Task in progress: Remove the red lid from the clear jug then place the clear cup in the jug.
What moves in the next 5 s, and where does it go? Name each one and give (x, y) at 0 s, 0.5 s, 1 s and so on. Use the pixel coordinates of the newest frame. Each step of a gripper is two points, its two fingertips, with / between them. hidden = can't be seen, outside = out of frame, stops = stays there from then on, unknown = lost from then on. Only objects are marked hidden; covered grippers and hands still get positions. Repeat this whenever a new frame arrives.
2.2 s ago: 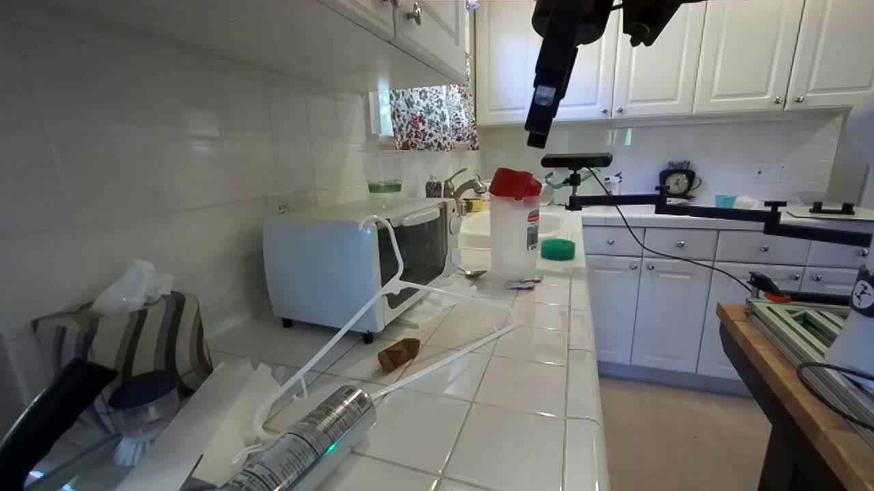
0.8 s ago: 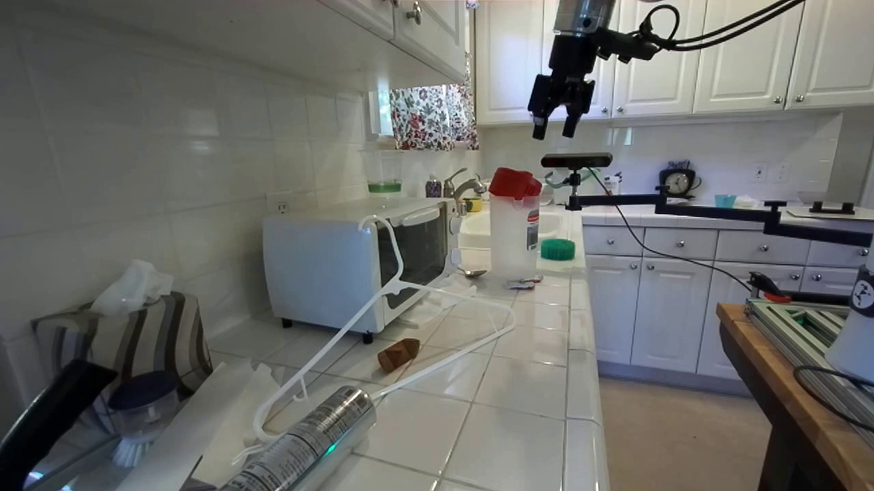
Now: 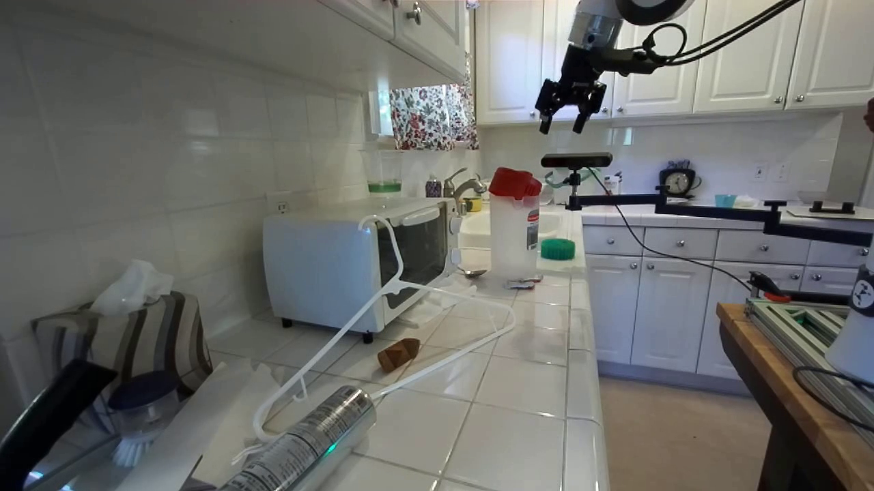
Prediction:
gripper: (575, 132)/(544, 132) (578, 133)/(547, 131) (560, 129)/(529, 124) (553, 141)/(524, 132) (552, 149)/(524, 139) (547, 158)/(519, 148) (545, 166)/(518, 156) (542, 168)/(516, 158) (542, 173)/(516, 164) (537, 176)/(517, 169) (528, 175)/(520, 172)

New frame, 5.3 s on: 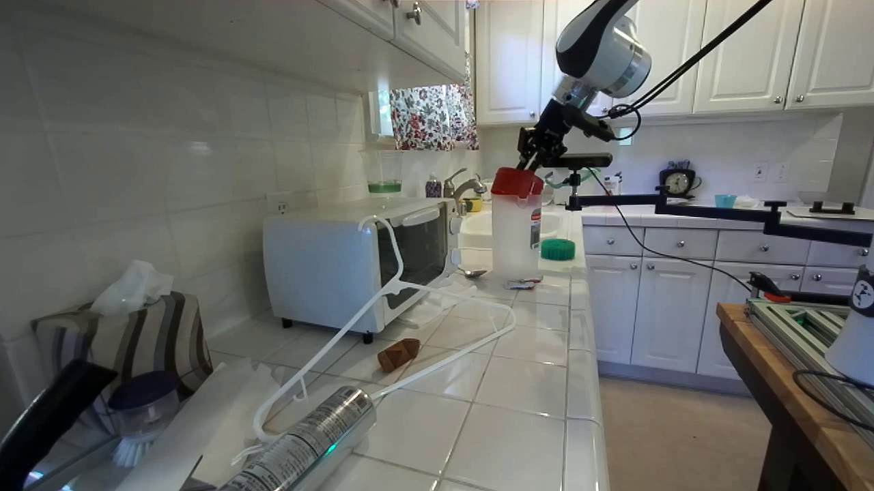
red lid: (518, 183) (510, 169) (500, 141) (505, 117) (528, 160) (545, 210) (548, 222) (550, 240) (549, 254) (549, 265) (551, 274)
gripper: (528, 175)/(519, 172) (519, 157)/(511, 154) (507, 125)/(499, 121) (510, 102)/(504, 95) (530, 145)/(525, 141) (545, 191)/(541, 190) (548, 204)/(544, 204) (551, 222)/(546, 223) (551, 235)/(545, 236) (550, 247)/(543, 249) (555, 256)/(548, 258)

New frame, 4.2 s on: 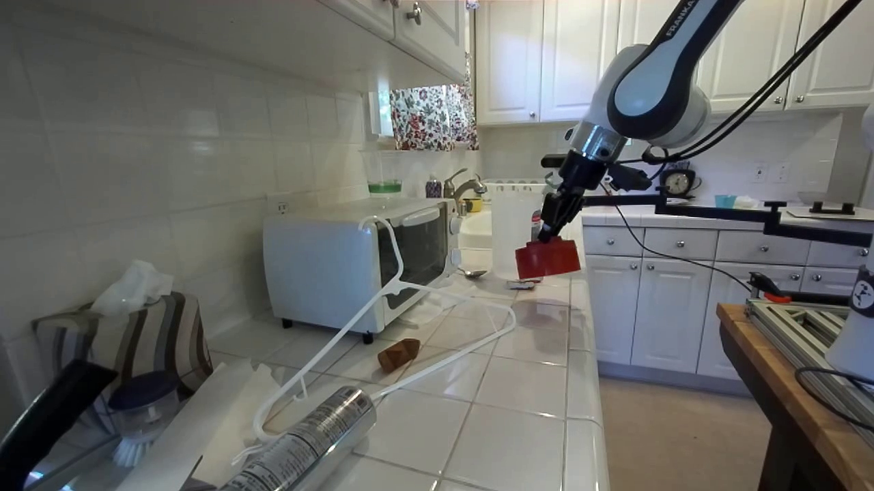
red lid: (548, 258) (550, 269) (552, 277) (553, 284) stops
gripper: (549, 239)/(543, 240) (552, 251)/(545, 253) (556, 259)/(549, 261) (558, 261)/(550, 263) (565, 259)/(549, 264) (571, 249)/(552, 256) (564, 192)/(549, 200) (558, 150)/(544, 155) (530, 150)/(512, 150) (516, 164)/(495, 164) (509, 157)/(486, 154)

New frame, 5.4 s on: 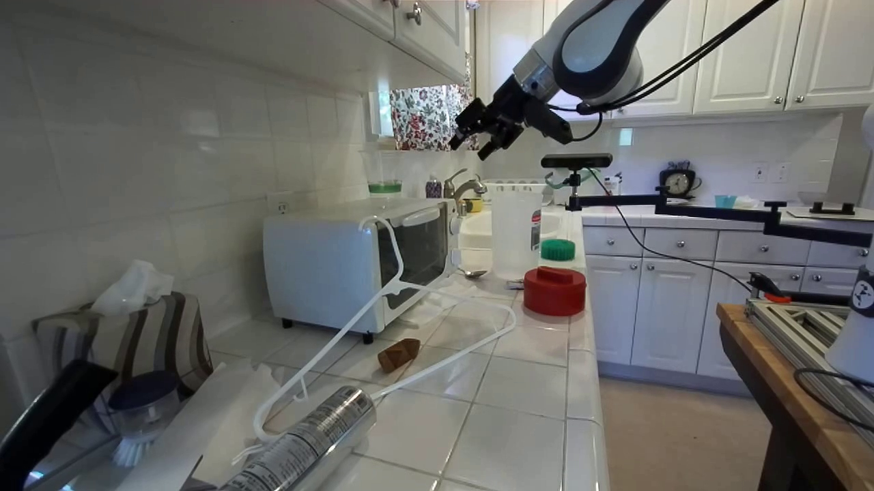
gripper: (480, 157)/(453, 147) (459, 141)/(430, 124) (451, 159)/(422, 142) (453, 160)/(425, 144) (440, 155)/(412, 137) (428, 149)/(401, 129) (422, 154)/(394, 132) (419, 154)/(391, 131) (414, 156)/(385, 131) (412, 161)/(388, 141) (403, 156)/(396, 151)

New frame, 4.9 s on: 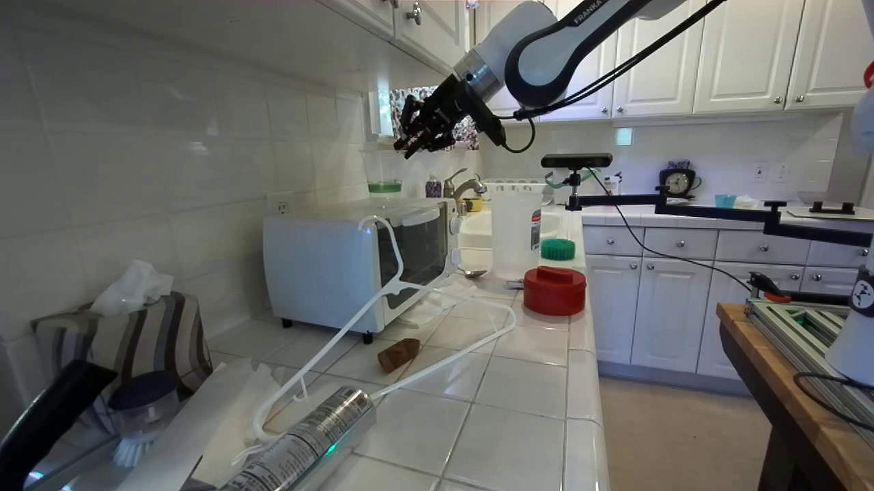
clear cup with green band: (384, 175) (386, 175) (403, 164) (450, 165) (495, 153) (524, 155) (533, 158) (534, 161) (536, 167) (535, 168) (534, 177)
gripper: (404, 157)/(395, 149) (401, 155)/(399, 153) (408, 135)/(406, 134) (455, 145)/(453, 143) (494, 126)/(493, 125) (530, 136)/(528, 135) (538, 134)/(536, 133) (545, 142)/(544, 142) (547, 141)/(545, 141) (549, 146)/(547, 145) (549, 154)/(547, 153)

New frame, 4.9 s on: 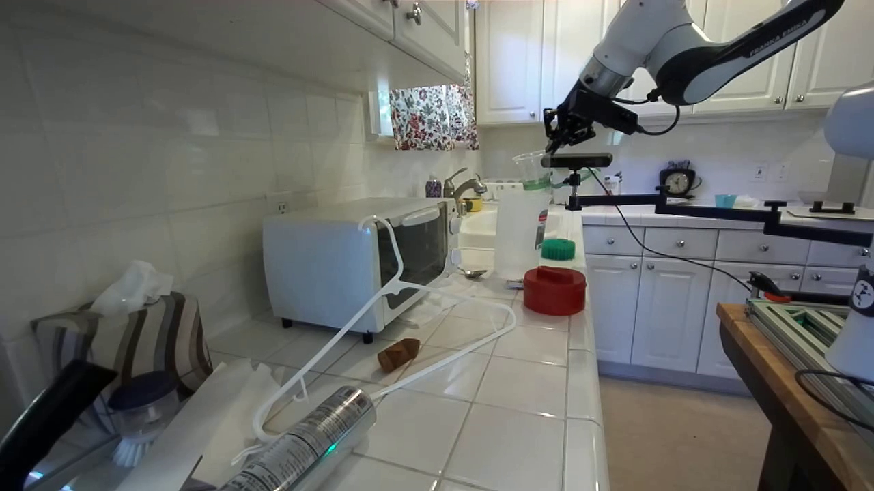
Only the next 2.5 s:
clear cup with green band: (534, 175) (534, 185) (519, 241) stops
gripper: (549, 153)/(547, 152) (551, 160)/(549, 159) (562, 171)/(546, 165) (571, 173)/(538, 161) (538, 164)/(506, 144) (524, 144)/(493, 115)

